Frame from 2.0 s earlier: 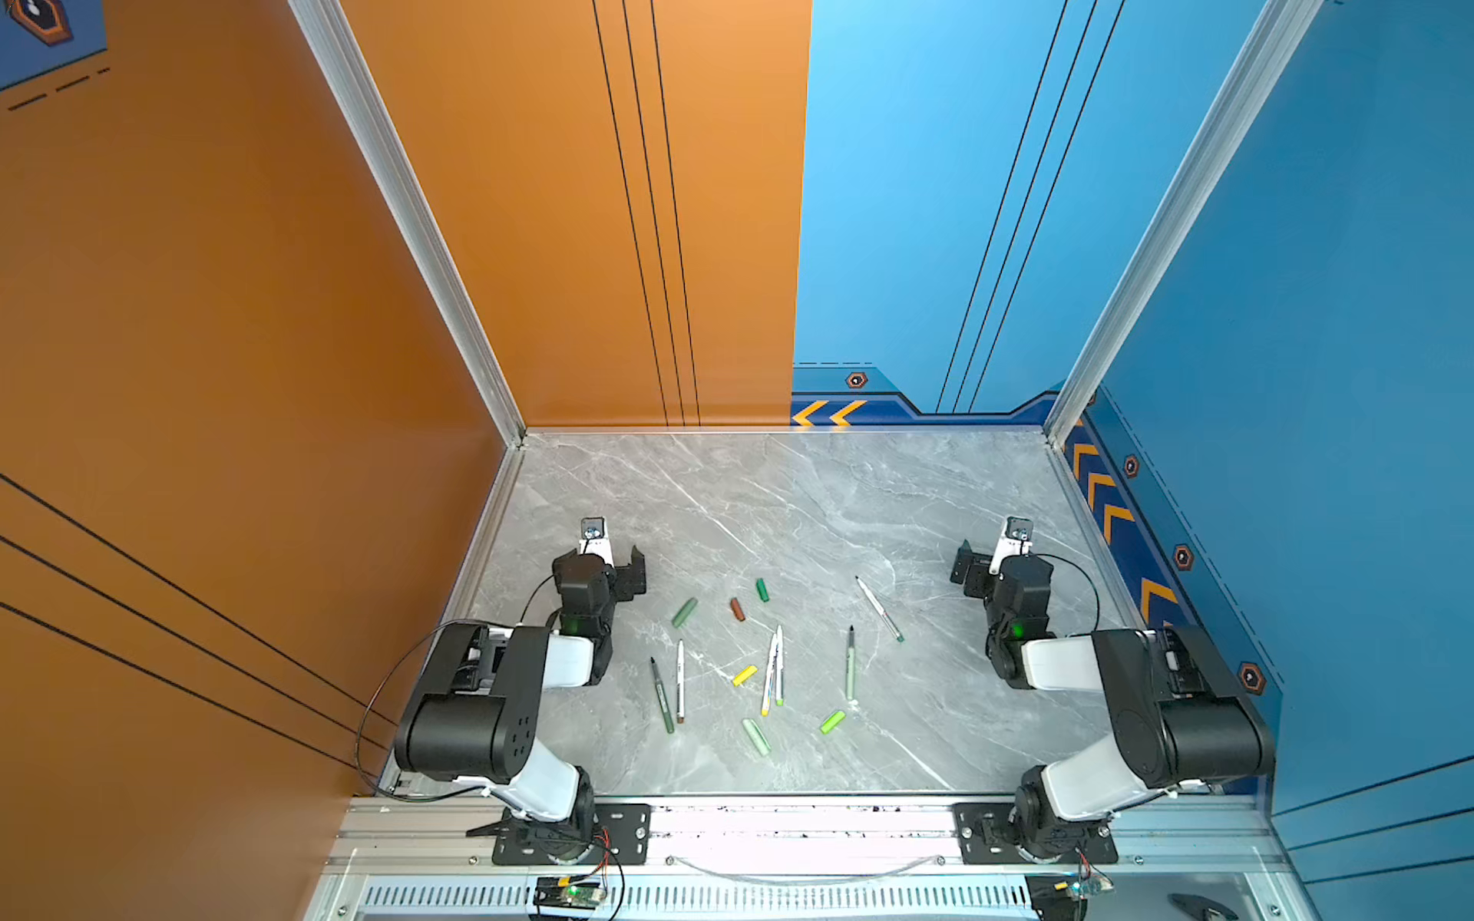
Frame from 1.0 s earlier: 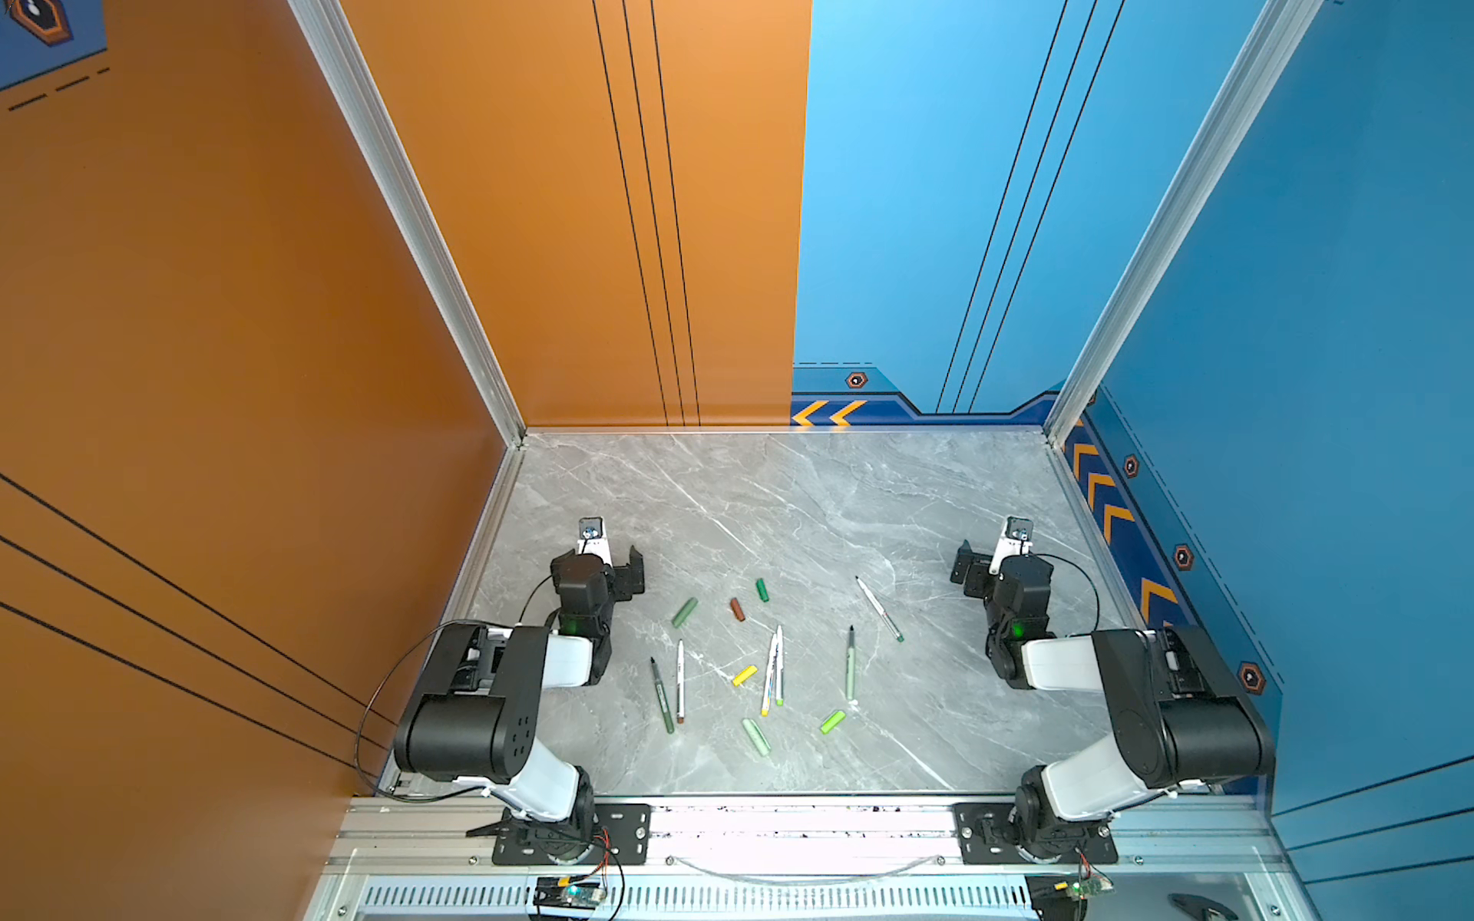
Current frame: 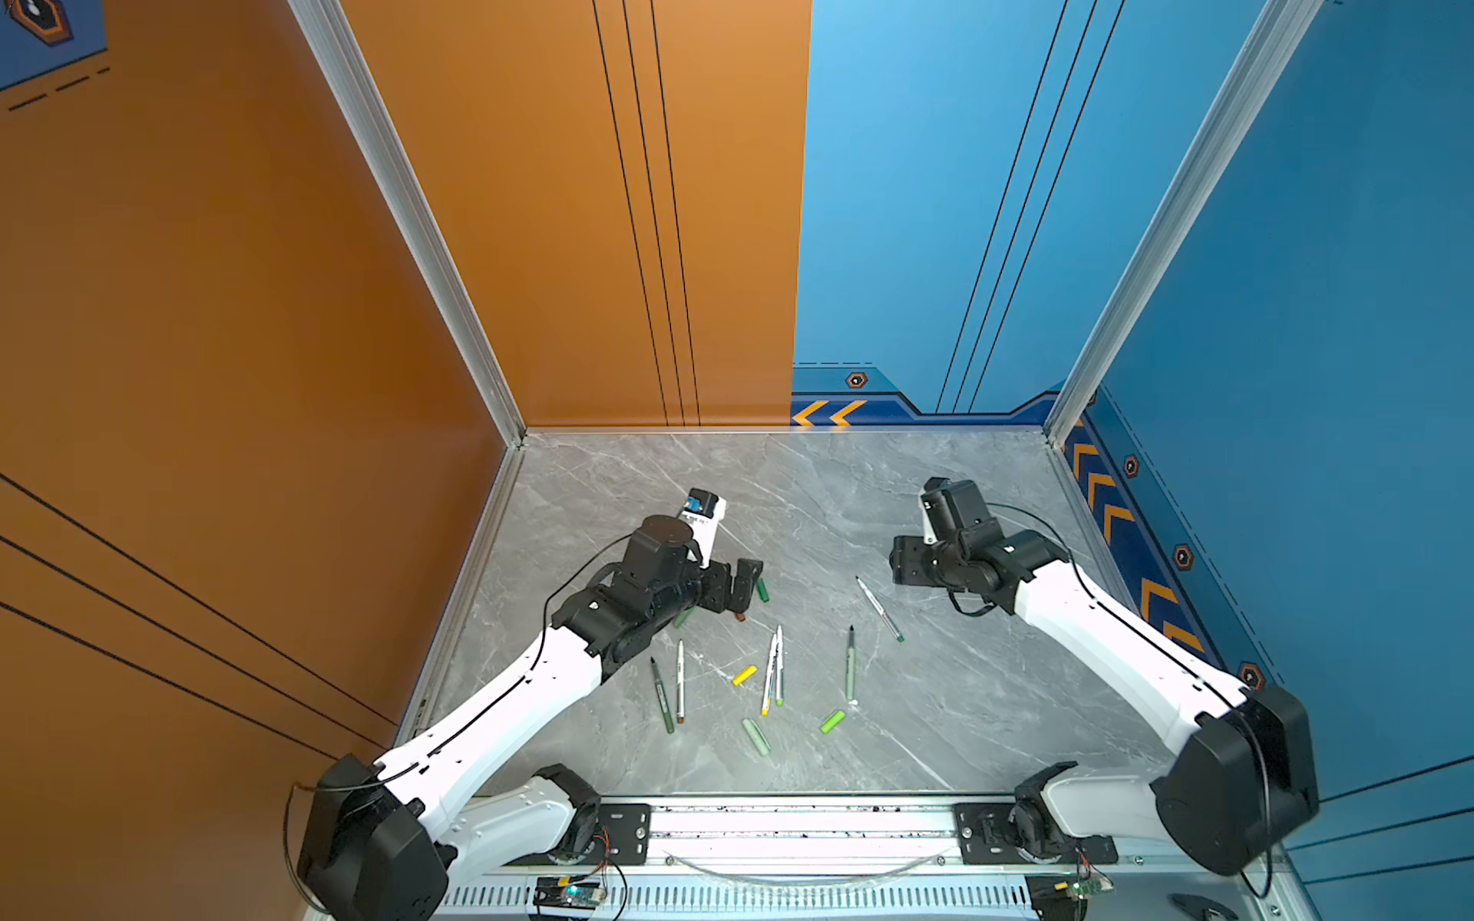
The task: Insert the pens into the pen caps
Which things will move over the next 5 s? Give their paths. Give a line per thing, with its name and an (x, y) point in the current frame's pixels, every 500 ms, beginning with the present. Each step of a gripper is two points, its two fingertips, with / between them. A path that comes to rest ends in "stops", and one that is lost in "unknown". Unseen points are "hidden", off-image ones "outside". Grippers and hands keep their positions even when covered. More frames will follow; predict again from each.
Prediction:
white pen with green tip: (877, 608) (877, 608) (878, 608) (884, 602) (875, 555) (833, 518) (821, 513) (810, 523) (764, 529) (671, 558) (676, 575)
robot's left gripper: (705, 546)/(759, 563) (743, 581)/(794, 609) (746, 581)/(797, 607) (751, 571)/(803, 595) (767, 562)/(811, 580) (804, 556)/(836, 565) (809, 543)/(832, 548) (813, 537)/(821, 539) (766, 541)/(770, 541) (674, 578)/(678, 577) (682, 592)/(686, 591)
robot's right gripper: (892, 560)/(932, 562) (866, 591)/(894, 586) (866, 598)/(881, 595) (879, 596)/(883, 595) (870, 532)/(874, 533) (828, 501)/(831, 503) (820, 502)/(822, 503) (812, 510)/(815, 511) (810, 514)/(828, 518) (779, 564)/(804, 562) (753, 591)/(773, 586)

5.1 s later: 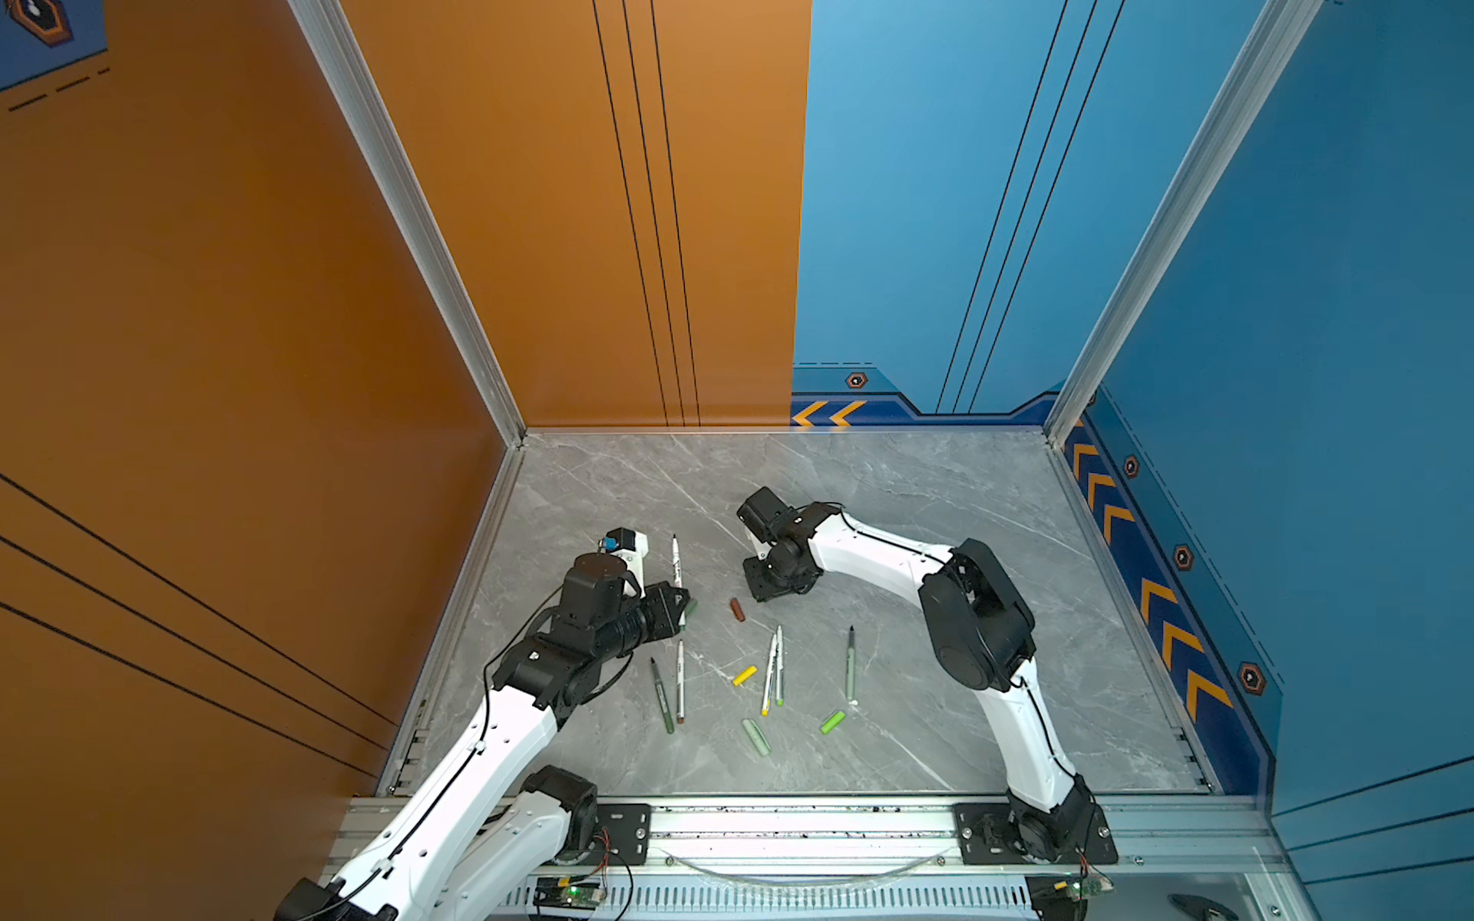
white pen with green tip: (677, 578) (682, 576) (682, 576) (730, 583) (772, 573) (781, 570) stops
robot's left gripper: (683, 593)/(687, 592) (686, 592)/(689, 591) (687, 591)/(690, 590) (733, 595)/(737, 595) (778, 584)/(781, 584) (785, 586)/(788, 586) (784, 584)/(787, 584) (785, 581)/(788, 581) (783, 579)/(787, 579) (782, 576)/(785, 576) (779, 568)/(782, 568)
robot's right gripper: (754, 592)/(773, 587) (763, 588)/(771, 586) (762, 585)/(766, 583) (792, 496)/(796, 497) (790, 504)/(794, 506) (790, 500)/(793, 502) (793, 499)/(796, 501) (793, 499)/(796, 502) (790, 501)/(793, 504) (786, 505)/(789, 507) (779, 510)/(783, 512)

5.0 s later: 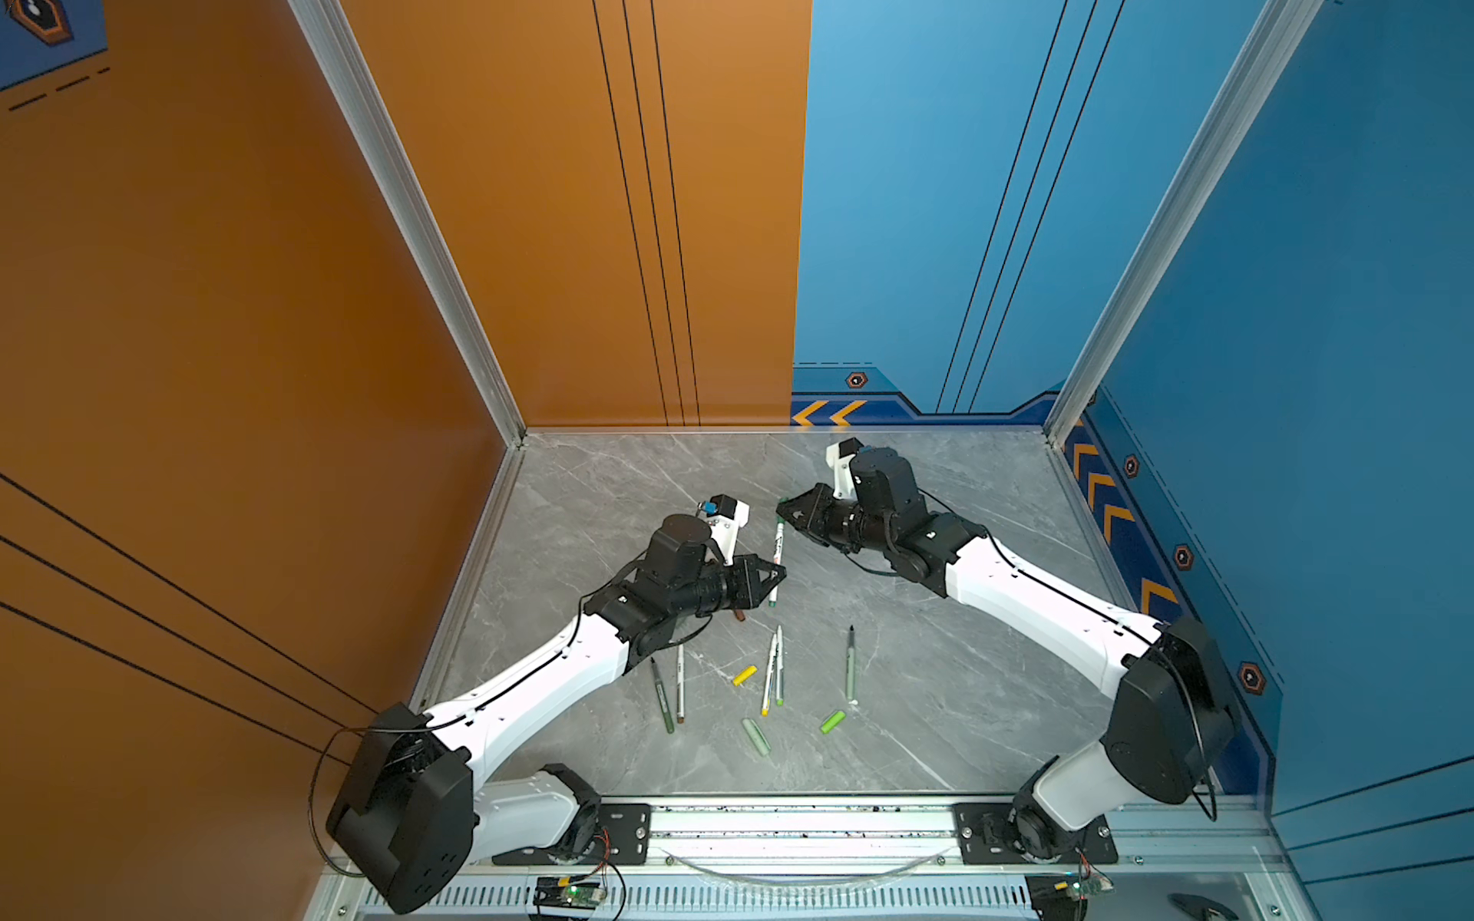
white pen with green tip: (776, 560) (776, 556) (776, 548) (773, 545) (768, 541) (758, 536) (757, 536) (807, 545) (903, 589) (921, 646) (906, 656)
dark green pen cap: (781, 511) (778, 512) (778, 510) (775, 508) (768, 503) (755, 497) (755, 496) (811, 506) (898, 523) hidden hidden
robot's left gripper: (779, 568)/(782, 568) (775, 564)/(779, 564) (777, 555)/(780, 555) (775, 554)/(778, 553) (770, 546)/(773, 546) (758, 552)/(761, 551) (762, 548)/(765, 548) (754, 555)/(786, 555) (743, 562)/(783, 575) stops
robot's right gripper: (779, 510)/(783, 512) (775, 518)/(778, 520) (776, 513)/(779, 515) (772, 520)/(775, 522) (766, 510)/(770, 512) (741, 510)/(759, 517) (748, 531)/(752, 532) (800, 514)/(804, 516) (912, 597)/(917, 599) (919, 643)/(924, 644) (901, 652)/(906, 652)

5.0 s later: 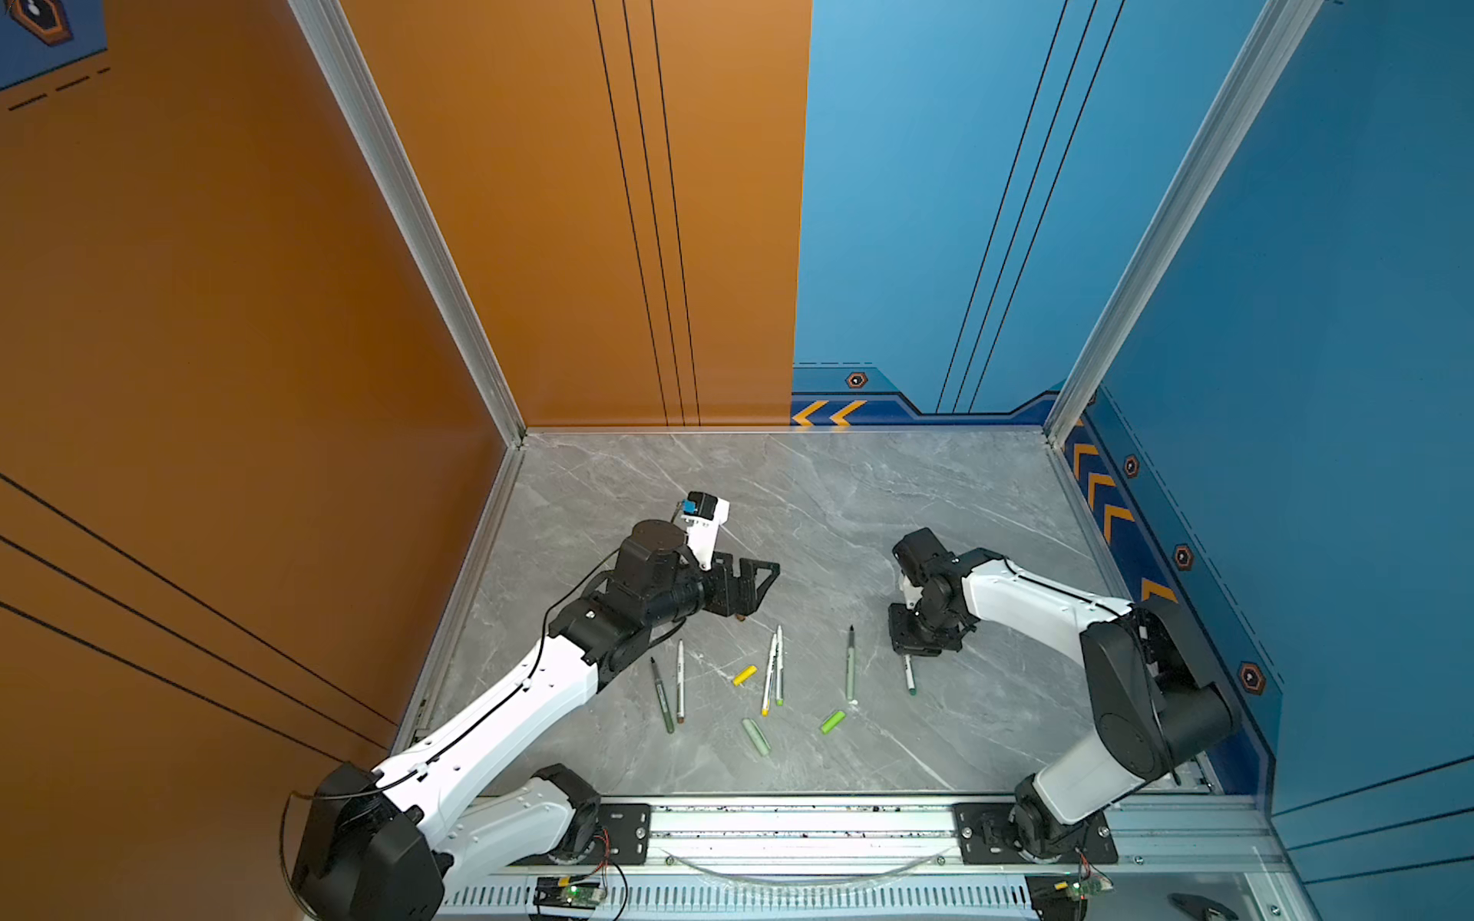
pale green pen: (850, 663) (850, 663) (850, 663) (850, 663) (850, 663) (848, 640) (819, 554) (794, 552) (792, 550) (723, 548) (662, 567)
robot's left gripper: (735, 557)/(777, 568) (734, 557)/(776, 568) (728, 558)/(770, 570) (717, 568)/(760, 580) (715, 568)/(757, 579) (715, 568)/(758, 579) (751, 576)/(785, 588) (777, 574)/(801, 582) (790, 571)/(794, 572) (726, 567)/(730, 568) (660, 592)/(664, 592)
robot's right gripper: (901, 651)/(905, 651) (898, 647)/(908, 647) (872, 616)/(891, 616) (842, 655)/(867, 652) (846, 656)/(860, 655) (848, 638)/(853, 638) (814, 539)/(818, 540) (789, 548)/(792, 549) (785, 544)/(789, 545) (774, 585)/(790, 585) (746, 740)/(762, 725)

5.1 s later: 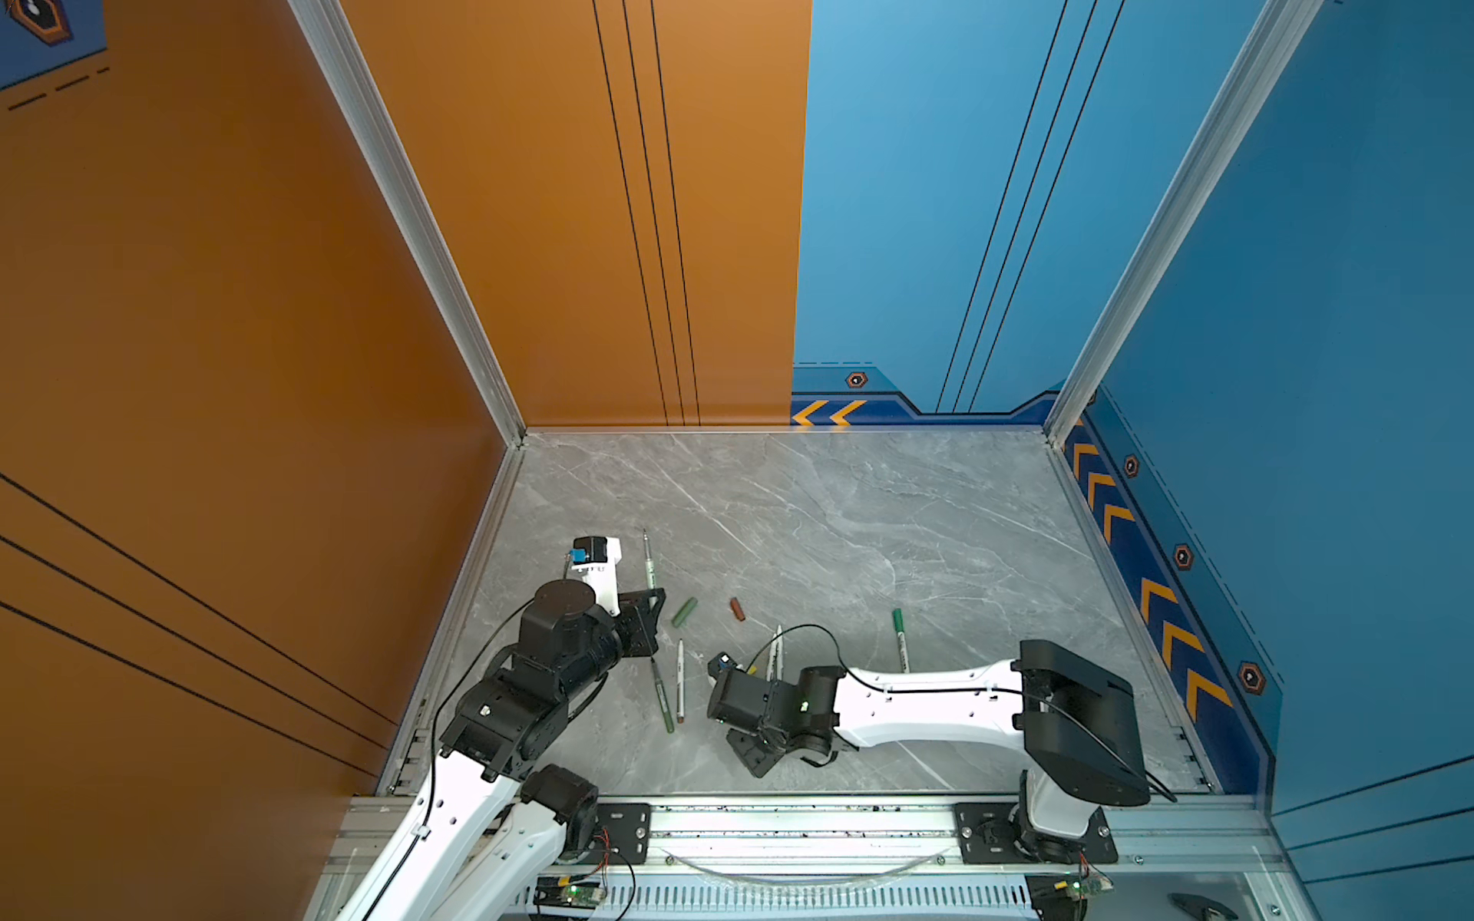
pale green pen: (649, 571) (647, 571) (650, 571) (661, 573) (742, 592) (763, 597) (781, 600) stops
robot's left gripper: (659, 594)/(663, 593) (657, 596)/(661, 595) (657, 596)/(662, 596) (669, 595)/(673, 595) (746, 612)/(750, 613) (777, 621)/(780, 622) stops
robot's right gripper: (742, 744)/(758, 729) (745, 741)/(758, 726) (751, 738)/(758, 731) (759, 677)/(765, 673) (805, 563)/(811, 564) (807, 534)/(811, 537) stops

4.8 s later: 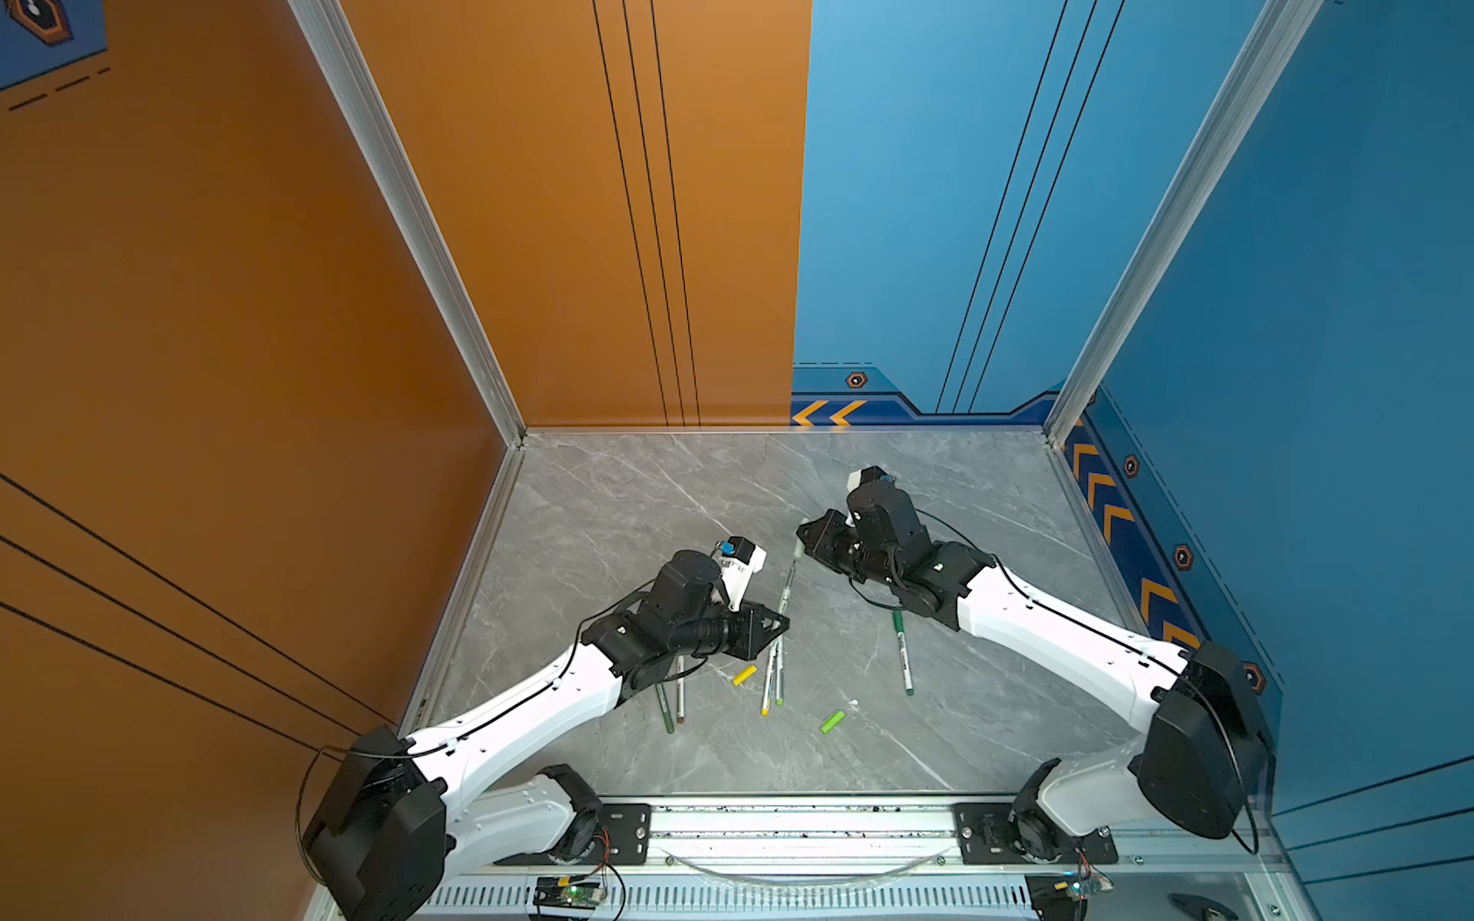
pale green pen: (783, 596) (783, 596) (783, 596) (777, 593) (771, 589) (769, 569) (765, 563) stops
pale green pen cap: (799, 539) (792, 541) (795, 546) (788, 549) (781, 553) (783, 530) (775, 524) (767, 519) stops
robot's left gripper: (784, 620)/(788, 621) (784, 620)/(788, 621) (784, 620)/(787, 621) (780, 613)/(784, 614) (775, 600)/(778, 601) (773, 570)/(777, 572) (772, 563)/(776, 564) (768, 564)/(772, 565) (765, 569)/(768, 570) (768, 579)/(771, 580) (763, 586)/(767, 587)
robot's right gripper: (800, 531)/(804, 534) (793, 533)/(797, 536) (794, 539)/(798, 542) (789, 549)/(793, 551) (778, 550)/(782, 552) (779, 531)/(783, 533) (778, 524)/(782, 527) (765, 523)/(774, 527) (763, 536)/(781, 542) (748, 560)/(759, 561) (752, 563)/(757, 564)

